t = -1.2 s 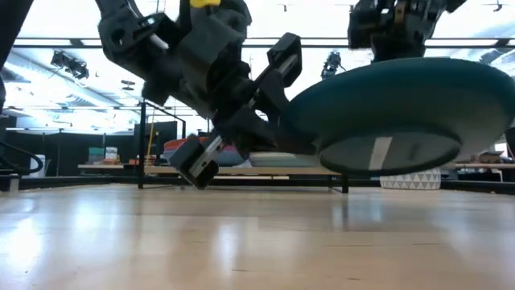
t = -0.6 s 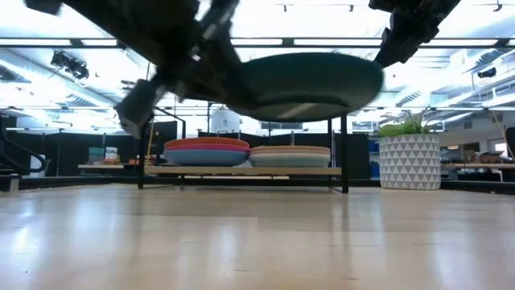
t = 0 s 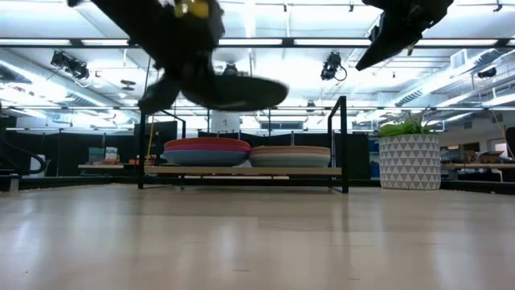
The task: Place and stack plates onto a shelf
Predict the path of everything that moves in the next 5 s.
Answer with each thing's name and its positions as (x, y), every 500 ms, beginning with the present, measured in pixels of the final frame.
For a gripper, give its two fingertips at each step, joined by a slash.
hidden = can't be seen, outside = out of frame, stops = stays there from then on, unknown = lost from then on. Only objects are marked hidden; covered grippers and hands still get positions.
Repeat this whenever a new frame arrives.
dark teal plate: (235, 93) (208, 126) (209, 130) (207, 140) stops
robot's left gripper: (224, 93)/(222, 97) (211, 127)/(209, 129) (215, 130)/(213, 135) (219, 115)/(216, 123) (227, 110)/(226, 113) (221, 83)/(219, 83) (188, 84)/(186, 84) (160, 82)/(158, 80) (146, 80)/(144, 79) (142, 70)/(141, 69) (139, 71)/(138, 70)
robot's right gripper: (359, 67)/(358, 68) (359, 67)/(358, 69) (361, 79)/(359, 80) (370, 82)/(369, 85) (382, 78)/(380, 81) (383, 78)/(381, 79) (396, 74)/(395, 76) (395, 74)/(393, 76) (387, 96)/(387, 96) (386, 105)/(386, 105) (389, 111)/(389, 111)

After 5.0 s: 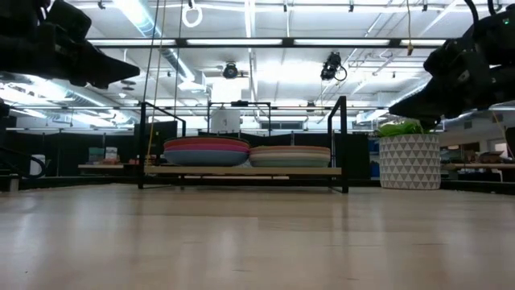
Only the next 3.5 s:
robot's left gripper: (139, 71)/(138, 70) (130, 75)/(130, 74) (120, 70)/(120, 70) (119, 65)/(118, 64) stops

